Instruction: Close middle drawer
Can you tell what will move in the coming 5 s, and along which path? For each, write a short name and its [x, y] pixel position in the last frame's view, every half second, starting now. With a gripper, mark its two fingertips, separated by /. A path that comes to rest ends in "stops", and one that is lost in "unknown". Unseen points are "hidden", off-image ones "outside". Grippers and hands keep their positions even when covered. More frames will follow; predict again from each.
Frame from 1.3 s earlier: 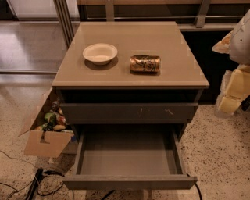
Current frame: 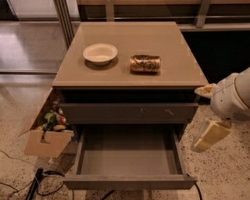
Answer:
robot gripper: [195, 91]/[194, 149] [188, 117]/[189, 142] [182, 131]/[184, 142] [178, 138]/[179, 145] [174, 145]/[175, 148] [173, 154]/[173, 157] [165, 166]/[165, 170] [155, 179]/[155, 182] [152, 185]/[152, 189] [151, 188]/[151, 192] [149, 188]/[150, 191]

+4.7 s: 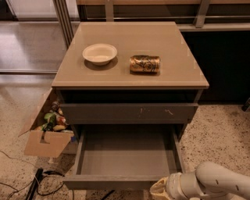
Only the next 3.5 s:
gray drawer: [129, 157] [129, 157] [129, 157] [129, 156] [129, 150] [129, 140] [129, 134] [129, 132]
robot gripper: [150, 189]/[151, 193] [149, 188]/[150, 191] [149, 188]/[150, 191] [148, 185]/[148, 197] [150, 176]/[148, 198] [150, 162]/[147, 185] [147, 152]/[145, 163] [145, 149]/[145, 154]

